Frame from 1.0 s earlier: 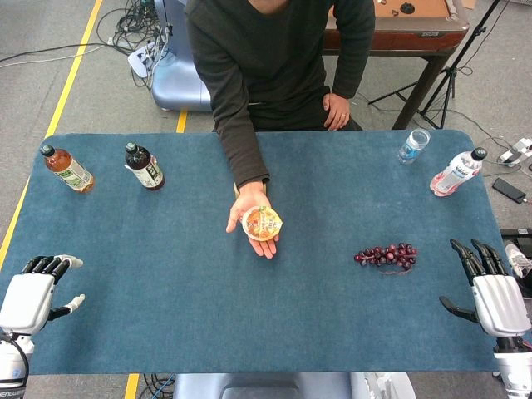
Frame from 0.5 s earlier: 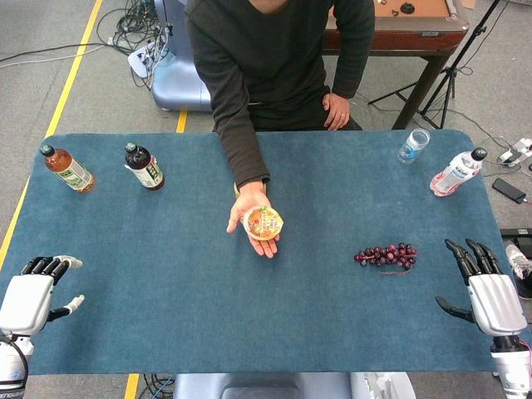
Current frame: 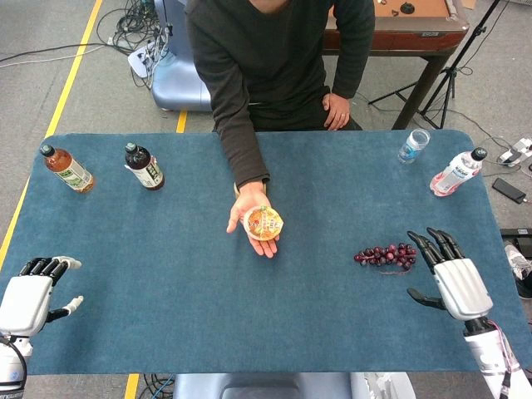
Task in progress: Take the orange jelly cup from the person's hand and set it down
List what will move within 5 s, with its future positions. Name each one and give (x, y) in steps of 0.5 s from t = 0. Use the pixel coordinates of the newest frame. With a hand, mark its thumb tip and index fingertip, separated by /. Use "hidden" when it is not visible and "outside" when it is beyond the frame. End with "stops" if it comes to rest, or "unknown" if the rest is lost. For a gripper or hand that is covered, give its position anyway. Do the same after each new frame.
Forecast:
orange jelly cup: (263, 224) (263, 224) (263, 224) (263, 224) (263, 223) (262, 223) (265, 221) (294, 220) (321, 226) (323, 230) (317, 230)
left robot hand: (82, 298)/(81, 265) (79, 298)/(77, 266) (77, 300)/(74, 269) (76, 301)/(73, 270) (74, 303)/(72, 272) (72, 304)/(68, 273) (72, 304)/(68, 273) (76, 303)/(73, 272) stops
right robot hand: (408, 289)/(408, 232) (362, 270)/(350, 214) (322, 261)/(301, 209) (292, 254)/(269, 203) (273, 250)/(249, 201) (263, 242)/(243, 203) (265, 239)/(247, 204) (293, 240)/(278, 202) (320, 244)/(305, 208) (324, 247)/(310, 212) (332, 244)/(319, 203)

